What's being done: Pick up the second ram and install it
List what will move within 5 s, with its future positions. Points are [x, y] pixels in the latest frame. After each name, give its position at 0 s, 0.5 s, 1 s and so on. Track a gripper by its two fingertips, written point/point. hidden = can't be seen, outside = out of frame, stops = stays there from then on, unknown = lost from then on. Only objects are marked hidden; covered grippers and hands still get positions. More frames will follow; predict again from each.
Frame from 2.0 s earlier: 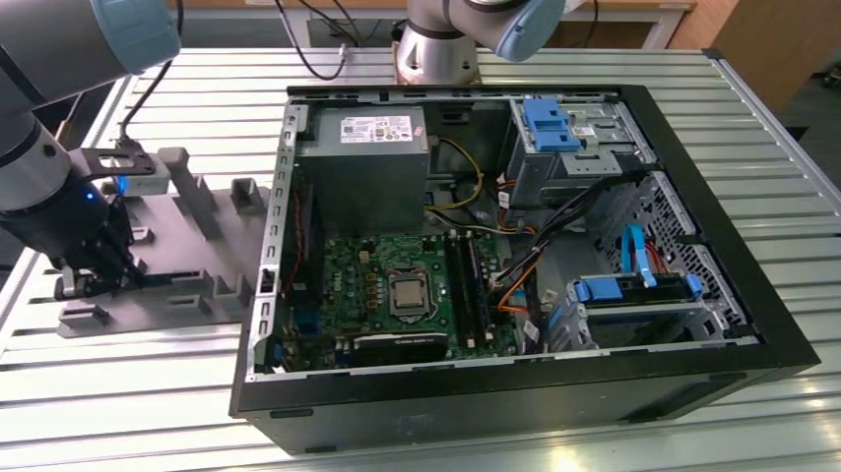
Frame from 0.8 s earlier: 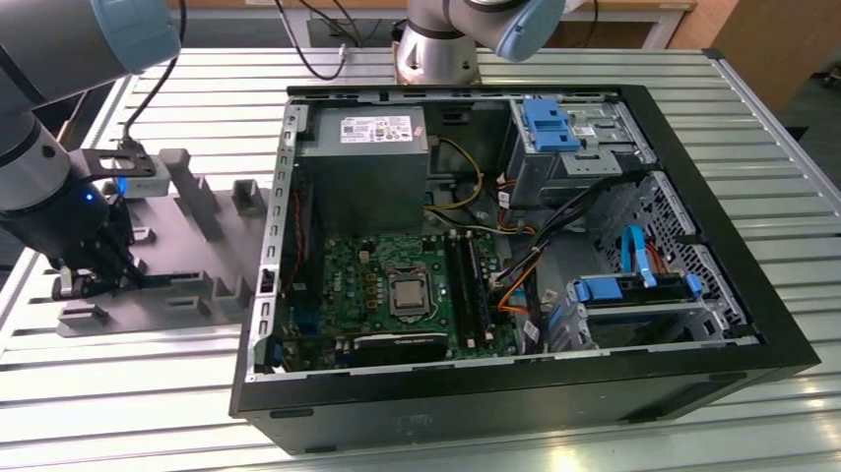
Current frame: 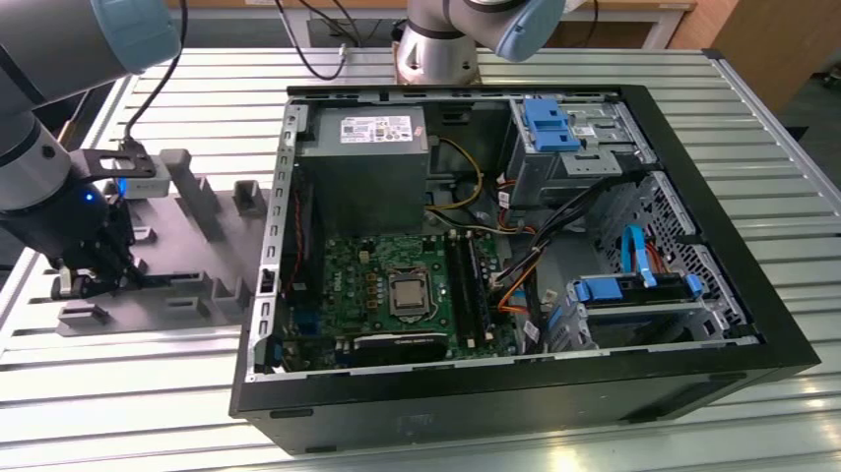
green RAM stick: [139, 281] [137, 279] [134, 277] [132, 275] [130, 273] stops
gripper: [137, 292]/[136, 295] [136, 290]/[134, 293] [133, 287]/[132, 291] [130, 285]/[129, 288] [129, 283]/[128, 287] stops

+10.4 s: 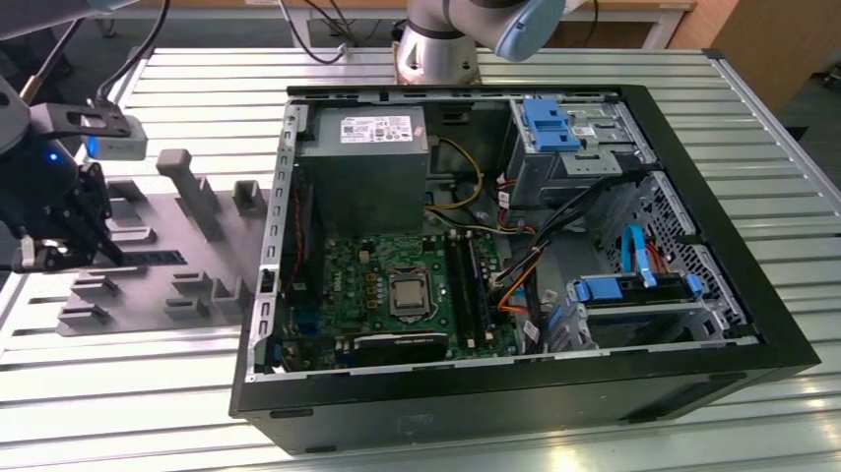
green RAM stick: [118, 260] [117, 259] [116, 257] [116, 256] [114, 254] [113, 252] [112, 250] [111, 248] [109, 246] stops
gripper: [116, 271]/[115, 274] [115, 270]/[114, 274] [115, 269]/[113, 273] [114, 268]/[113, 272] [112, 267]/[111, 270] [110, 265]/[109, 268] [109, 263]/[107, 267] [106, 261]/[105, 265] [104, 259]/[103, 263] stops

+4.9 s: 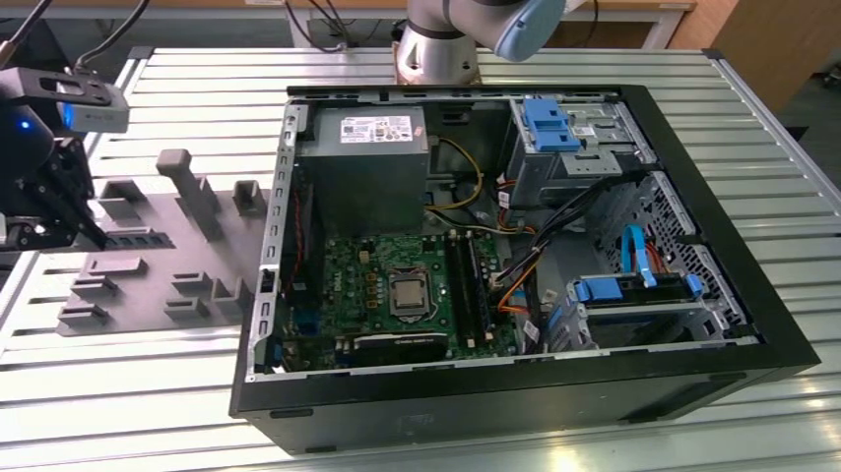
green RAM stick: [105, 243] [103, 240] [102, 238] [100, 236] [99, 233] [97, 231] [95, 229] [93, 226] [91, 224] stops
gripper: [101, 256]/[99, 259] [99, 254]/[97, 257] [97, 252]/[95, 255] [94, 250]/[93, 253] [92, 248]/[91, 251] [90, 245]/[89, 249] [88, 243]/[87, 247] [86, 241]/[84, 245] [84, 239]/[82, 243] stops

